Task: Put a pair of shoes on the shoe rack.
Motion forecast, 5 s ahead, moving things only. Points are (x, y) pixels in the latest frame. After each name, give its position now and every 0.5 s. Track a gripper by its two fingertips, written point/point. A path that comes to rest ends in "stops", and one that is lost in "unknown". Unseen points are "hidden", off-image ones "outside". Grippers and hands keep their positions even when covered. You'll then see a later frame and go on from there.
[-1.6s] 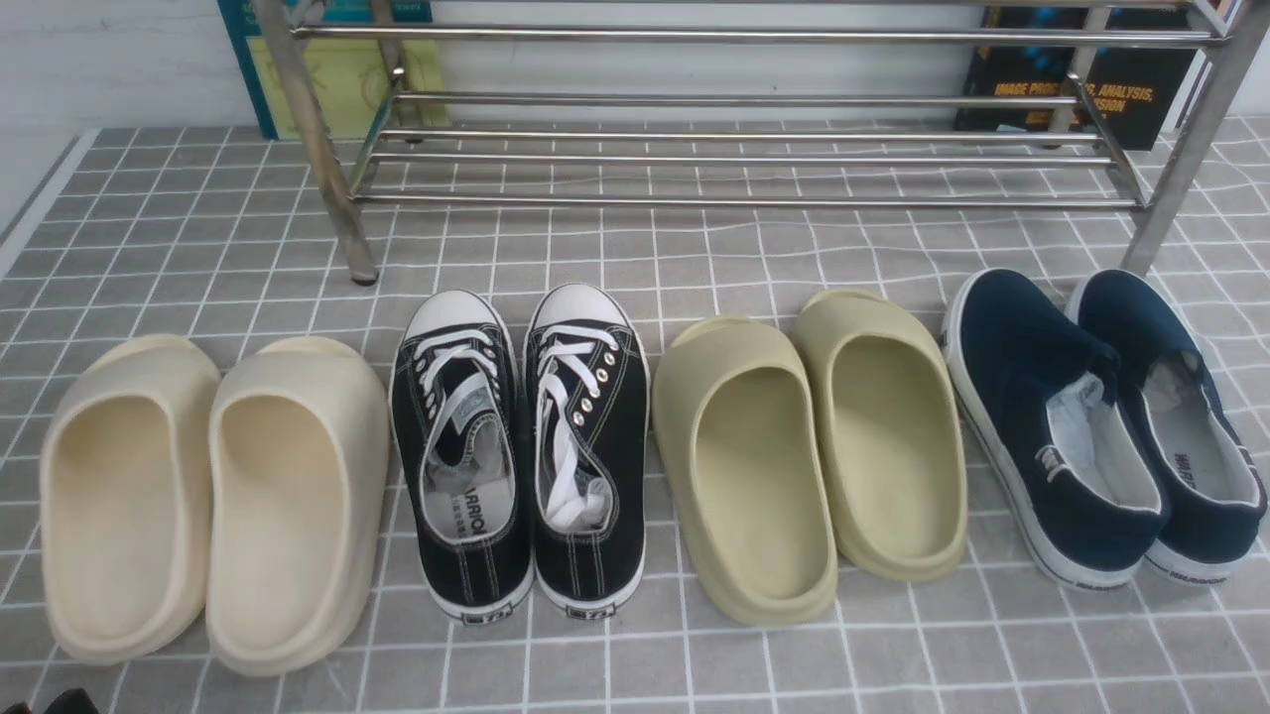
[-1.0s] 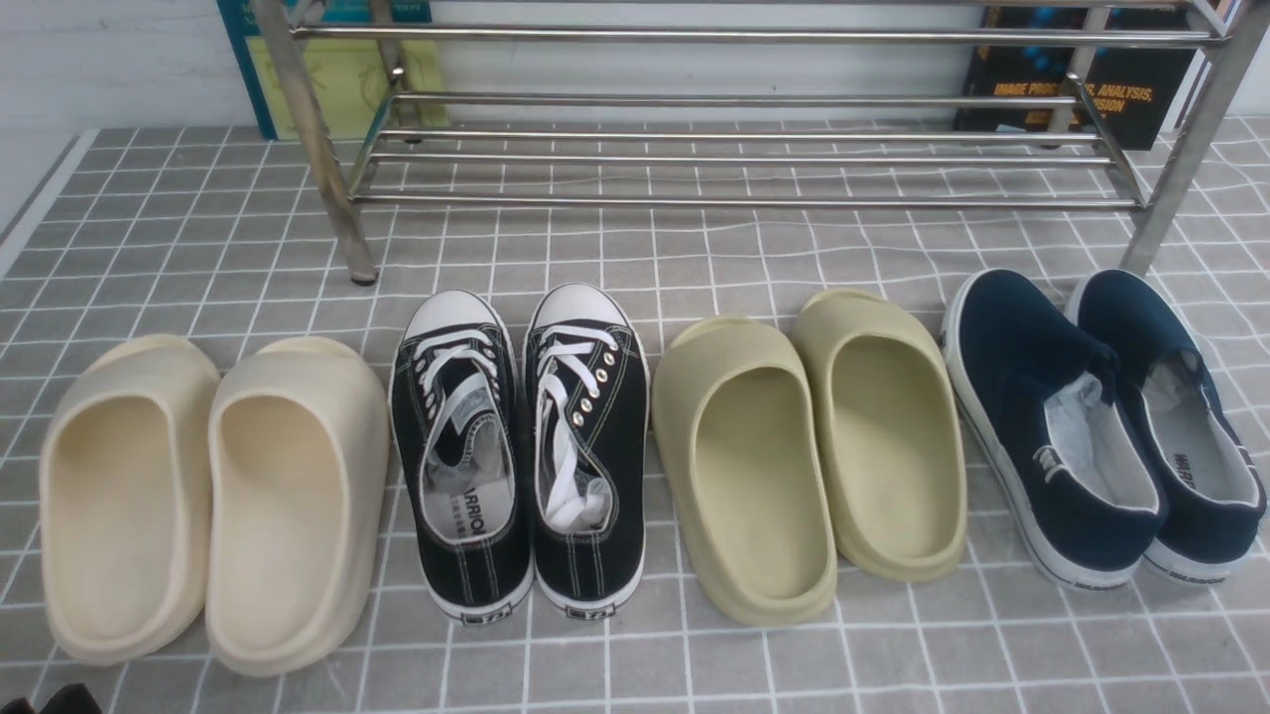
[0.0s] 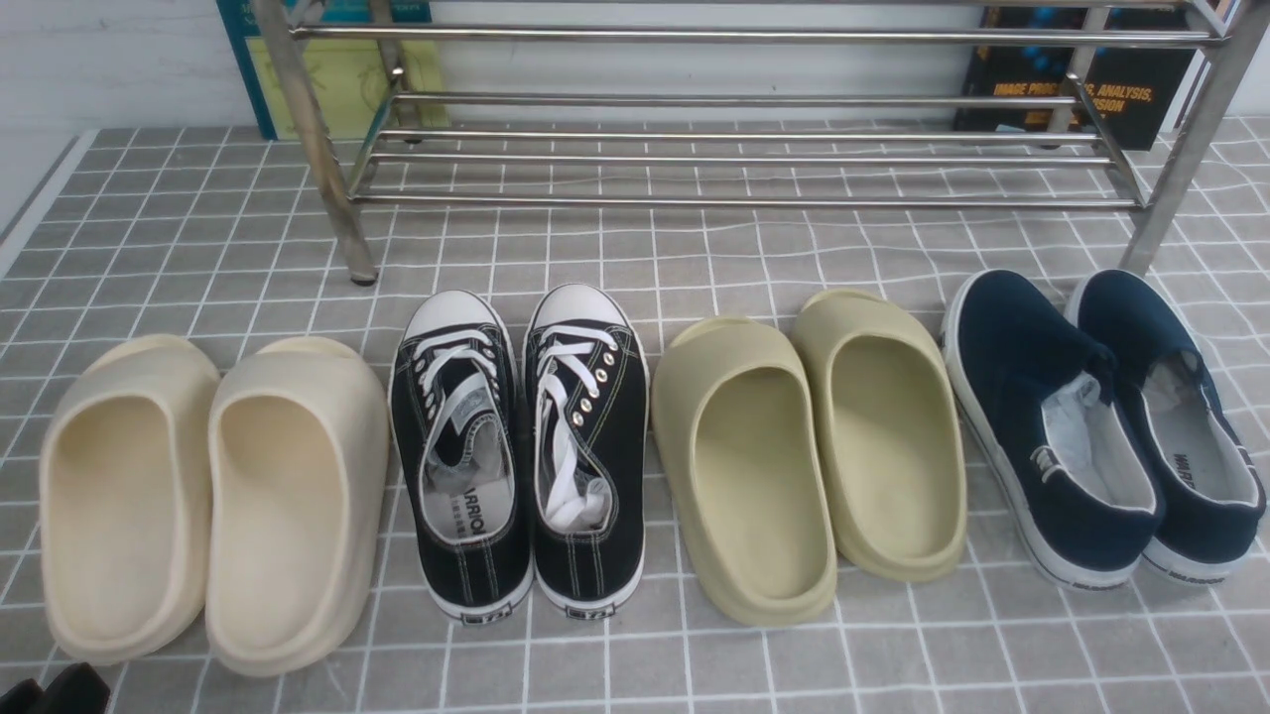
black lace-up sneaker: (462, 456) (462, 456) (462, 456) (462, 456) (462, 456) (462, 456) (462, 456) (462, 456) (462, 456) (464, 454) (490, 264)
robot's left gripper: (32, 703)/(83, 687) (33, 703)/(83, 687) (45, 699)/(92, 682) (148, 657)/(141, 624) (127, 608)/(119, 576) outside (211, 538)/(238, 538) (375, 511)/(442, 503) (432, 516)/(441, 515) (429, 493)/(429, 493) (427, 266)/(427, 266)

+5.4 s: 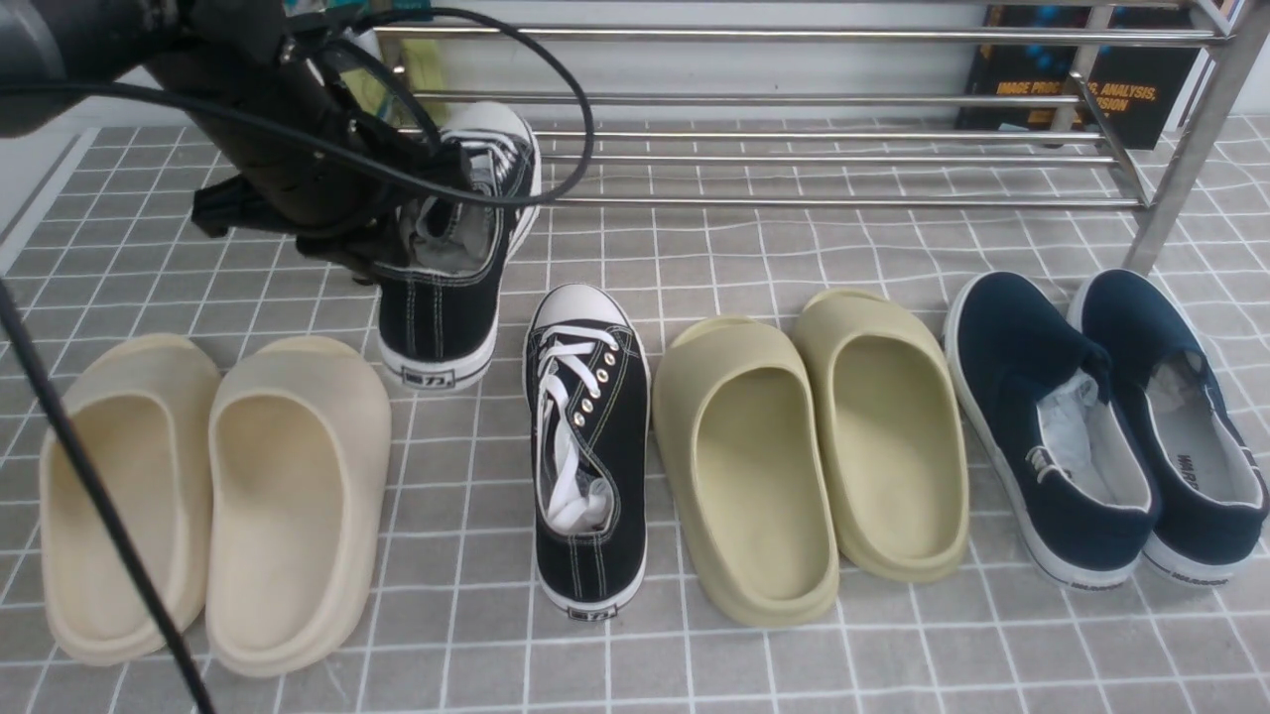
black lace-up sneaker: (458, 244) (502, 177) (510, 165) (492, 153) (492, 153) (492, 153) (492, 153) (496, 134) stops
robot's left gripper: (414, 261)/(414, 261) (457, 192)/(457, 192) (470, 179)/(470, 179) (454, 146)/(470, 142) (403, 76)/(430, 72) (462, 170)/(462, 170) (491, 284)/(491, 284) (462, 229)/(462, 229) (454, 213)/(455, 213) outside (220, 210)/(228, 209)

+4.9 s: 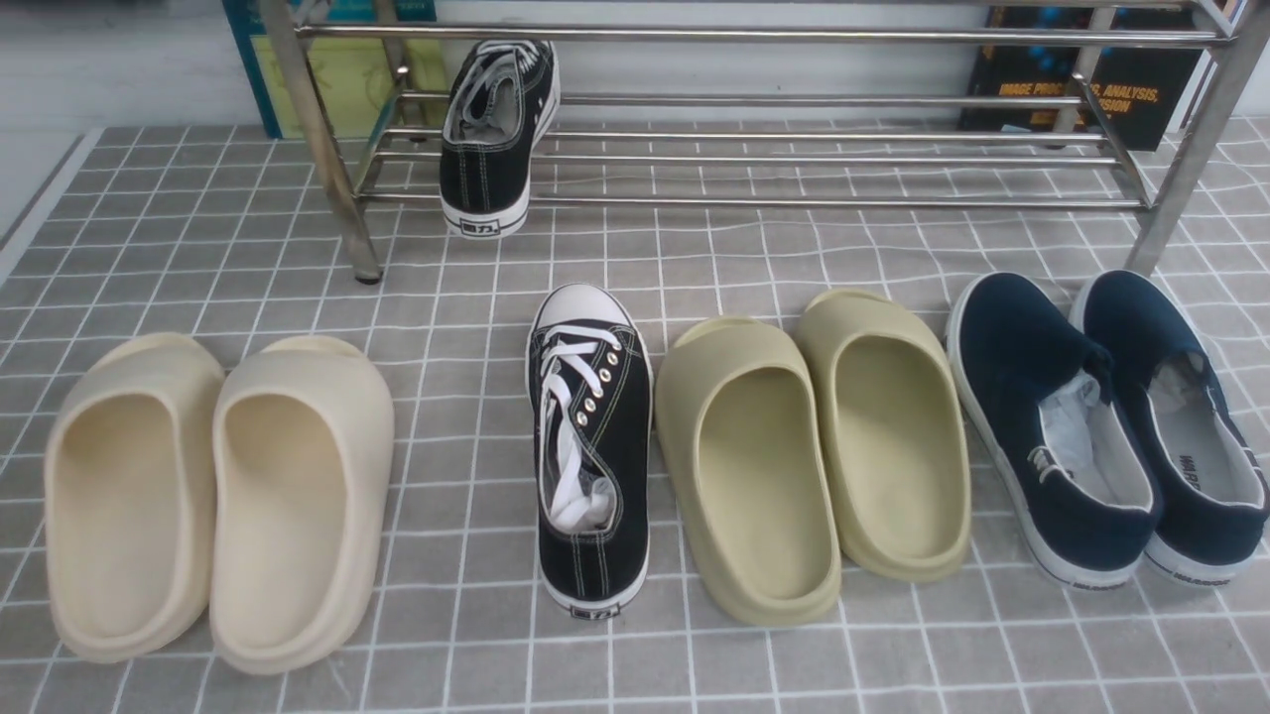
black lace-up sneaker: (589, 450) (589, 450) (589, 450) (586, 447) (604, 357) (603, 230) (616, 161) (616, 129) (599, 134) stops
robot's left gripper: outside (431, 521)/(438, 522) (515, 490)/(566, 487) (537, 513)/(561, 512) (547, 360)/(547, 360) (554, 228)/(554, 228) (580, 164)/(580, 164) (582, 128)/(583, 128) (563, 111)/(582, 98) (578, 162)/(587, 161) (612, 248)/(612, 248)

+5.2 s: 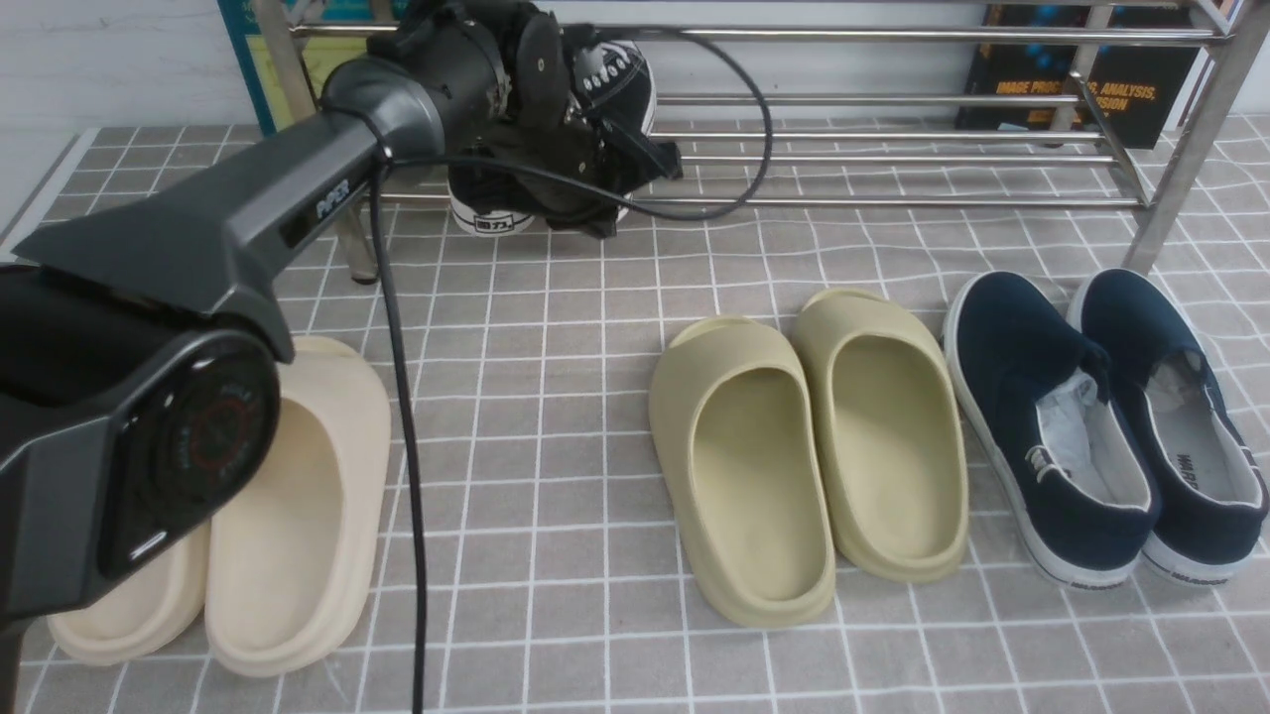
robot's left gripper: (617, 219)/(617, 219) (593, 189)/(593, 189) outside outside outside outside outside outside (51, 661)/(51, 661) outside outside

